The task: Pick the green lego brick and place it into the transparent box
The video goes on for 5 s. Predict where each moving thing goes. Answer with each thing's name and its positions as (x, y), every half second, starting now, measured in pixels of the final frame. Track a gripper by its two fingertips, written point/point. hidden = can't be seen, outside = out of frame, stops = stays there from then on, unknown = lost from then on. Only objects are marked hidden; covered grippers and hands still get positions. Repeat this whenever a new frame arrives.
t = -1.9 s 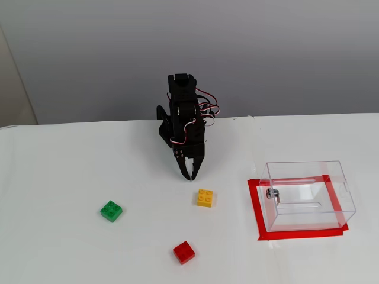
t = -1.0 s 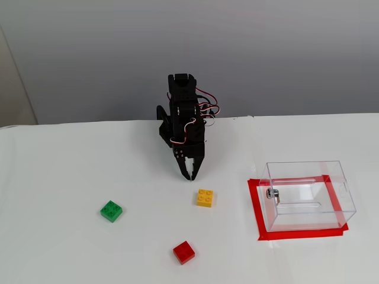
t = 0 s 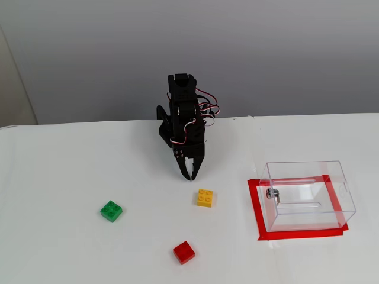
black robot gripper: (189, 179)/(193, 180) (189, 179)/(193, 180) (189, 179)/(193, 180) (189, 179)/(193, 180) (189, 178)/(193, 179) (182, 174)/(186, 175) (166, 171)/(170, 172) (142, 180)/(145, 183) (120, 197)/(124, 200) (109, 197)/(121, 205) (97, 191)/(123, 208)

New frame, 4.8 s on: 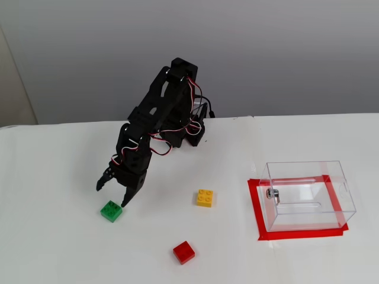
green lego brick: (111, 211) (111, 211) (111, 211) (110, 210) (107, 208) (104, 205) (138, 198) (173, 190) (213, 183) (252, 169) (275, 170)
black robot gripper: (98, 190)/(123, 206) (97, 193)/(123, 210) (96, 196)/(123, 214) (96, 198)/(122, 215) (97, 199)/(118, 213) (98, 199)/(114, 210) (130, 196)/(148, 202) (162, 192)/(183, 193) (201, 188)/(221, 181) (242, 178)/(256, 164) (266, 178)/(276, 163)

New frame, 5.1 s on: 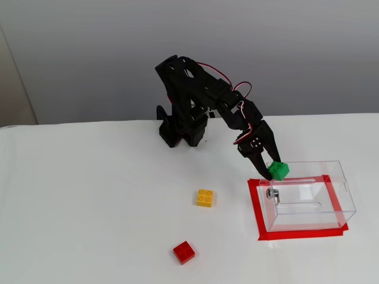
green lego brick: (278, 171) (292, 176) (304, 181) (297, 205) (302, 207) (306, 208) stops
black robot gripper: (270, 179)/(280, 164) (284, 185)/(292, 169) (296, 190)/(304, 175) (293, 195)/(304, 177) (298, 187)/(304, 177) (300, 182)/(304, 178) (286, 182)/(290, 181) (253, 186)/(257, 184) (224, 188)/(228, 187) (202, 189)/(206, 189) (185, 190)/(189, 191)

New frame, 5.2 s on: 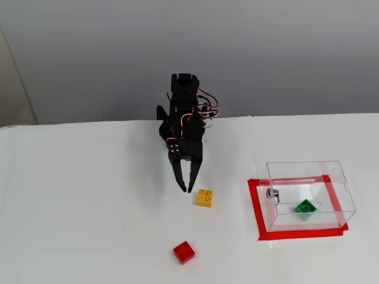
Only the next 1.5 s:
black robot gripper: (185, 191)/(189, 192) (188, 190)/(192, 191) (188, 186)/(192, 187) (187, 179)/(191, 180)

